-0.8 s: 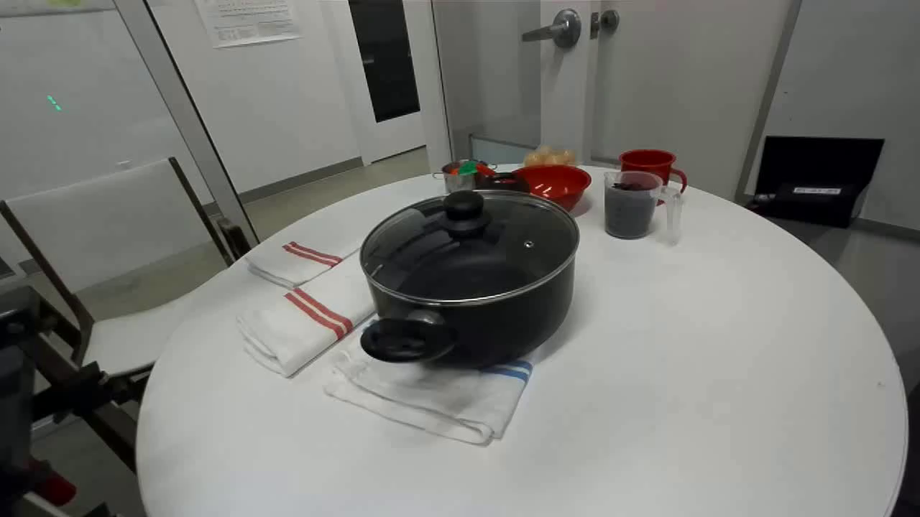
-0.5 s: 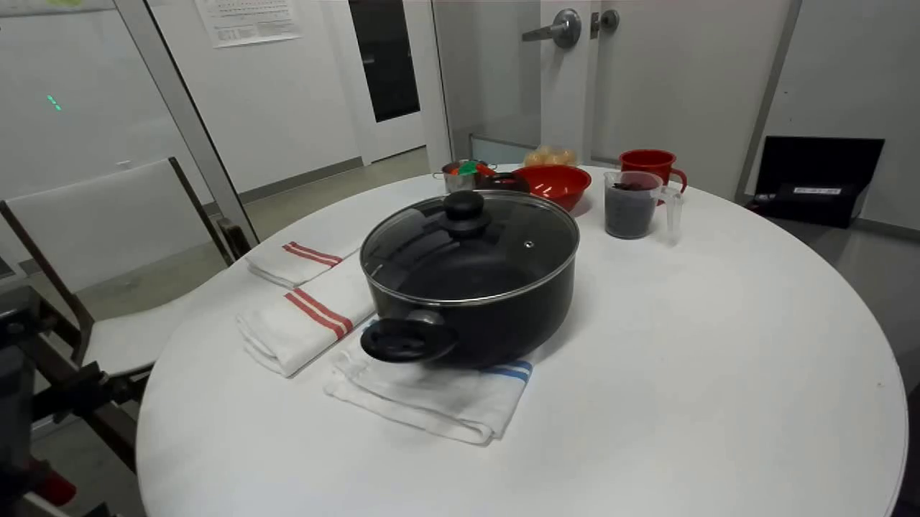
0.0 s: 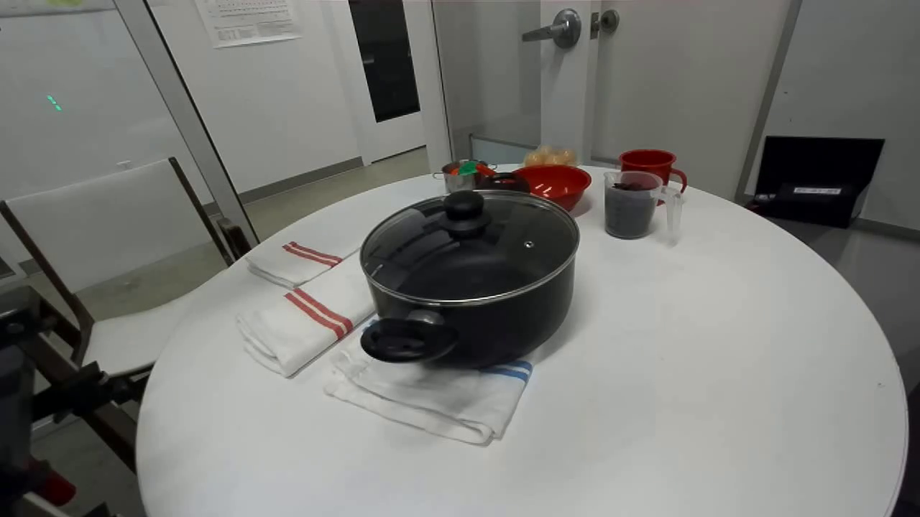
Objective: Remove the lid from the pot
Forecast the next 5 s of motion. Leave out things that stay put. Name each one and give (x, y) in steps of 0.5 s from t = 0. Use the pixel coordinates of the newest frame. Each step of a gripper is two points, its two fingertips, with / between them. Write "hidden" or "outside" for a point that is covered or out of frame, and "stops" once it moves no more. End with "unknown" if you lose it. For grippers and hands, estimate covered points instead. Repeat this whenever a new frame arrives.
glass pot lid with black knob: (469, 246) (469, 246) (469, 246) (469, 246) (469, 246) (469, 246) (469, 246) (469, 246) (468, 244) (463, 232) (429, 194)
gripper: outside outside (224, 75)/(232, 73) (330, 146)/(324, 137) (418, 199)/(398, 183) (463, 218)/(434, 199) (476, 221)/(445, 202) (470, 220)/(451, 208) (469, 219)/(451, 208) (465, 207)/(448, 196) (430, 161)/(417, 154)

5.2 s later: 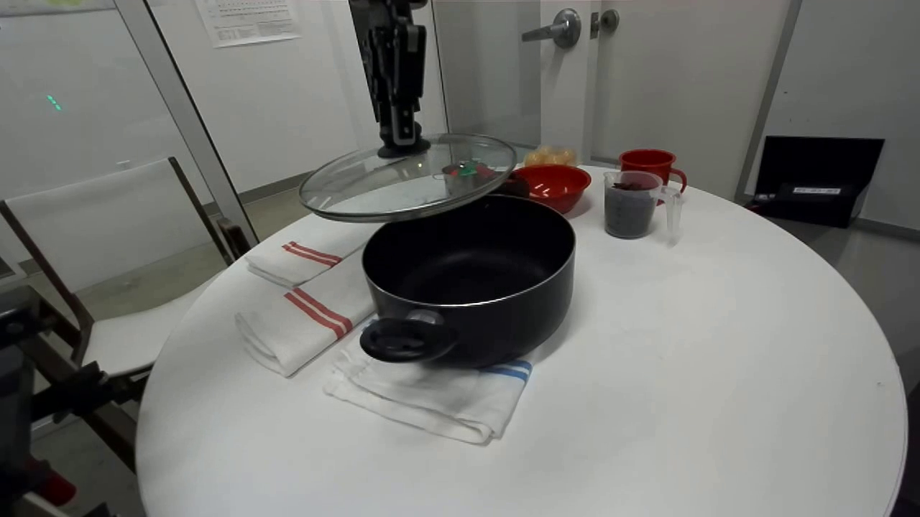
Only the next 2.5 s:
glass pot lid with black knob: (408, 177) (342, 165) (338, 190) (339, 217) (347, 231) (357, 242)
gripper: (407, 145)/(395, 140) (342, 134)/(331, 133) (317, 153)/(305, 152) (337, 196)/(325, 192) (355, 217)/(343, 213) (361, 221)/(344, 216)

